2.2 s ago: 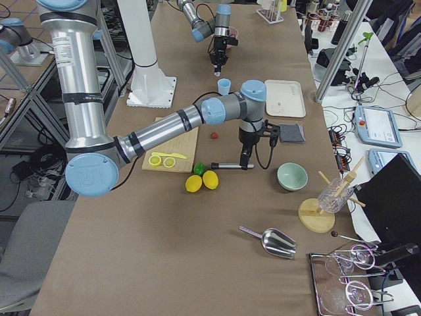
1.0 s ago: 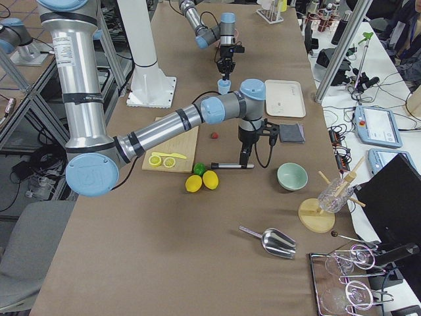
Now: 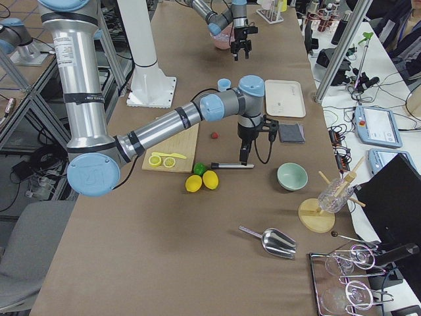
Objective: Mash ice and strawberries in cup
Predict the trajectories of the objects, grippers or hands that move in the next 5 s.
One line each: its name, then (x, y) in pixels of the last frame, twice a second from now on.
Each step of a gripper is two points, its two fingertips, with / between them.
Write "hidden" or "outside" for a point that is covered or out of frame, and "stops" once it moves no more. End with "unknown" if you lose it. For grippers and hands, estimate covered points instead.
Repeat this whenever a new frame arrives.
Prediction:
robot's left gripper: (246, 63)/(236, 64) (261, 44)/(252, 48) (272, 22)/(264, 29) (274, 5)/(266, 13) outside/(263, 1) outside outside outside/(261, 0) stops
robot's right gripper: (248, 149)/(244, 165) (249, 148)/(246, 163) (252, 143)/(250, 159) (260, 129)/(261, 146) (263, 117)/(264, 132) (252, 111)/(252, 125) (239, 115)/(238, 128) (226, 123)/(225, 135) (218, 127)/(217, 139) (215, 131)/(215, 142) (215, 133)/(215, 140)

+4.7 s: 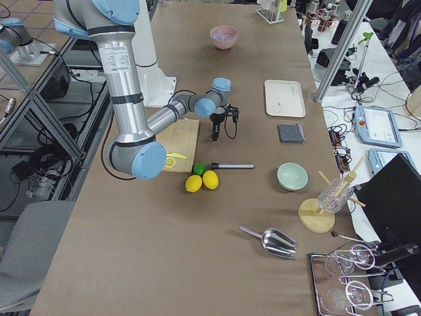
red strawberry: (214, 136) (215, 135) (226, 120) (239, 103) (244, 91) (241, 85) (237, 80) (233, 78) (230, 79) (228, 80) hidden
robot's right gripper: (215, 132)/(215, 141) (215, 132)/(215, 139) (221, 129)/(221, 133) (238, 110)/(238, 114) (248, 87)/(250, 91) (248, 80)/(250, 84) (239, 76)/(241, 79) (233, 77)/(235, 80) (230, 78)/(232, 82) (227, 78)/(230, 83) (230, 72)/(237, 83)

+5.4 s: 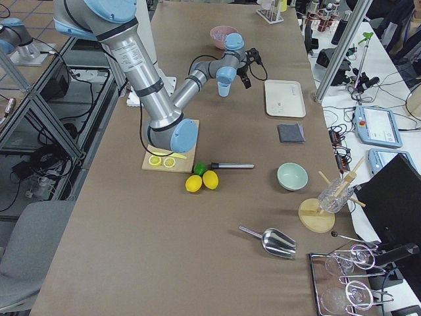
steel muddler with black tip: (232, 166) (232, 166) (232, 166) (232, 166) (232, 166) (232, 166) (232, 166) (235, 164) (239, 161) (243, 157) (247, 140)
robot's left gripper: outside/(258, 2) outside/(260, 2) outside outside outside outside outside stops
robot's right gripper: (240, 76)/(247, 88) (254, 89)/(260, 102) (260, 116)/(263, 130) (255, 145)/(257, 159) (251, 157)/(252, 171) (246, 156)/(247, 171) (244, 159)/(244, 173) (242, 160)/(243, 173) (241, 165)/(242, 171) (247, 162)/(247, 167) (260, 143)/(261, 147)

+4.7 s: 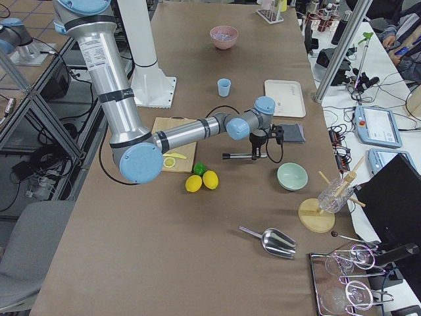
steel muddler with black tip: (244, 156) (249, 130) (254, 104) (260, 79) (247, 68) (235, 58) (233, 60) (231, 62) (230, 64) (230, 67) (229, 70)
robot's left gripper: outside outside outside outside outside outside/(264, 0) stops
robot's right gripper: (252, 157)/(253, 161) (263, 131)/(264, 136) (268, 103)/(270, 107) (269, 76)/(271, 80) (256, 58)/(258, 62) (241, 51)/(243, 55) (234, 53)/(236, 57) (235, 56)/(236, 60) (234, 57)/(236, 60) (234, 59)/(236, 63) (233, 63)/(235, 66)

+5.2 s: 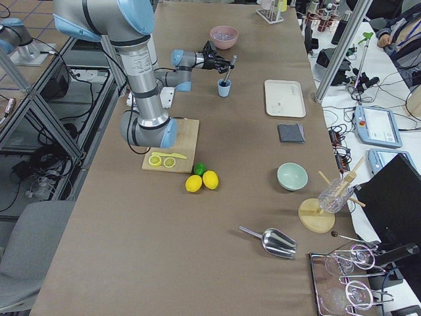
steel muddler with black tip: (229, 71) (230, 70) (231, 68) (232, 66) (232, 66) (231, 68) (230, 70) (230, 71) (230, 71) (235, 68) (241, 65)
robot's right gripper: (233, 64)/(234, 68) (232, 66)/(234, 69) (233, 63)/(235, 67) (237, 59)/(239, 63) (237, 58)/(238, 61) (235, 61)/(236, 64) (235, 64)/(236, 67) (234, 67)/(236, 70) (234, 66)/(235, 69) (238, 59)/(239, 62) (245, 53)/(247, 57)

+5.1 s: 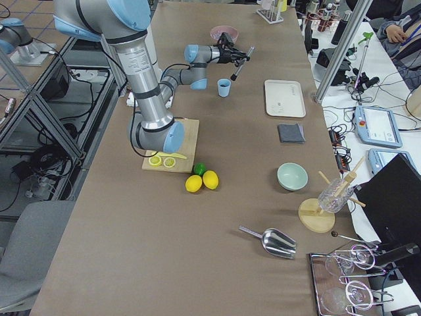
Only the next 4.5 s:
steel muddler with black tip: (243, 64) (250, 83) (258, 102) (259, 124) (253, 141) (247, 149) (239, 155) (237, 158) (236, 160) (236, 162)
robot's right gripper: (247, 56)/(250, 59) (259, 75)/(261, 79) (269, 96)/(271, 101) (270, 121)/(271, 126) (266, 140)/(266, 145) (257, 151)/(257, 156) (248, 155)/(248, 160) (245, 160)/(246, 164) (245, 162)/(245, 168) (249, 157)/(250, 170)

